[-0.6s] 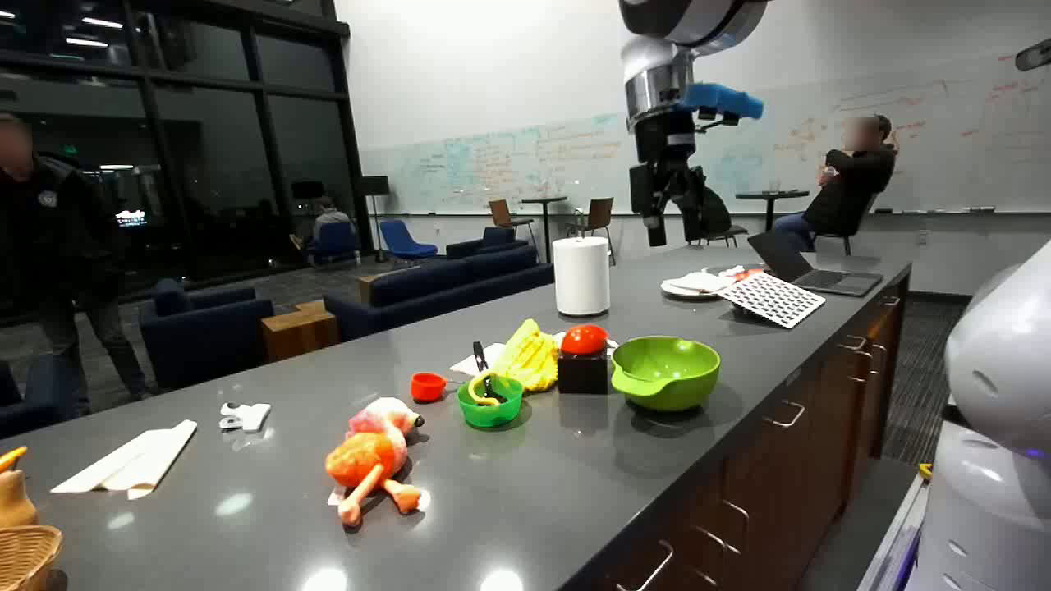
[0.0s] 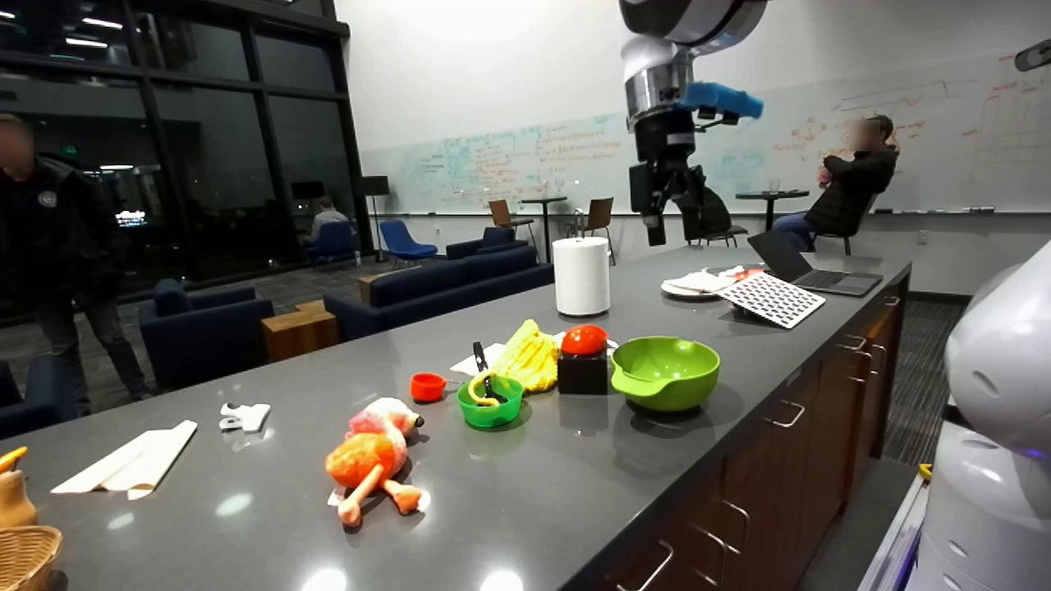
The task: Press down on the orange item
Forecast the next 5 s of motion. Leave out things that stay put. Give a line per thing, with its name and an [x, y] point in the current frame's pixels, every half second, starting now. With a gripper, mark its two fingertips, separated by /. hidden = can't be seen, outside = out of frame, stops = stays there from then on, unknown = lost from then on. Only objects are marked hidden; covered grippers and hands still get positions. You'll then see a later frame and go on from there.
gripper: [691, 242]/[659, 247] [691, 242]/[659, 247] [691, 242]/[659, 247] [677, 246]/[645, 252] [625, 253]/[594, 262] [611, 255]/[579, 263] [614, 263]/[583, 271] [611, 275]/[582, 281] [599, 281]/[570, 288] [589, 282]/[559, 288] [587, 285]/[561, 290]

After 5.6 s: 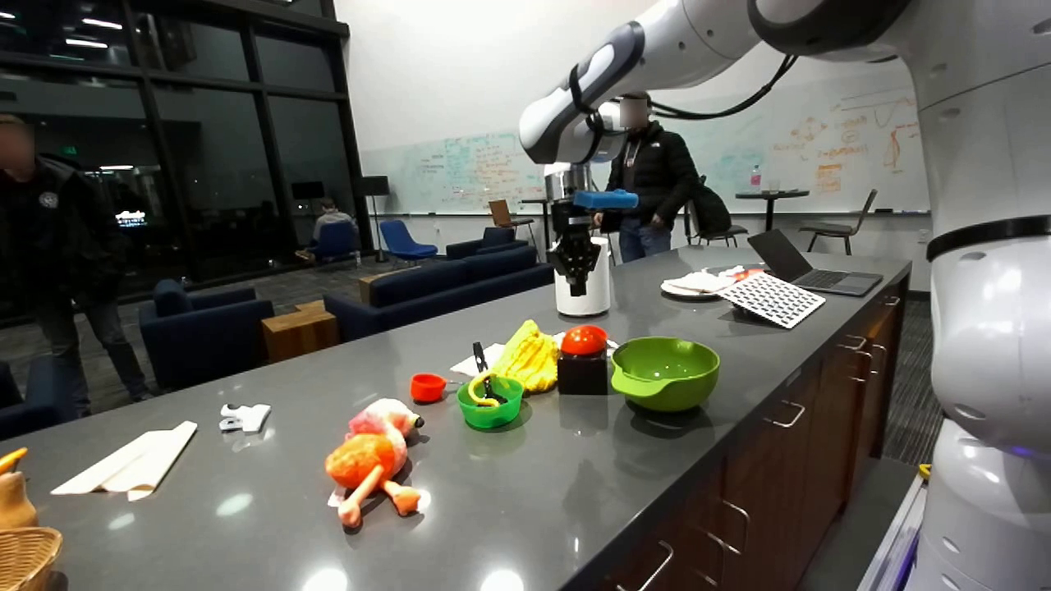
gripper: [582, 296]/[577, 297] [590, 313]/[590, 313] [593, 327]/[593, 327] [594, 330]/[594, 330] [595, 331]/[594, 331] [600, 331]/[599, 331] [601, 330]/[600, 330] [592, 323]/[592, 323] [575, 289]/[574, 289] [571, 257]/[556, 262] [570, 253]/[538, 263]

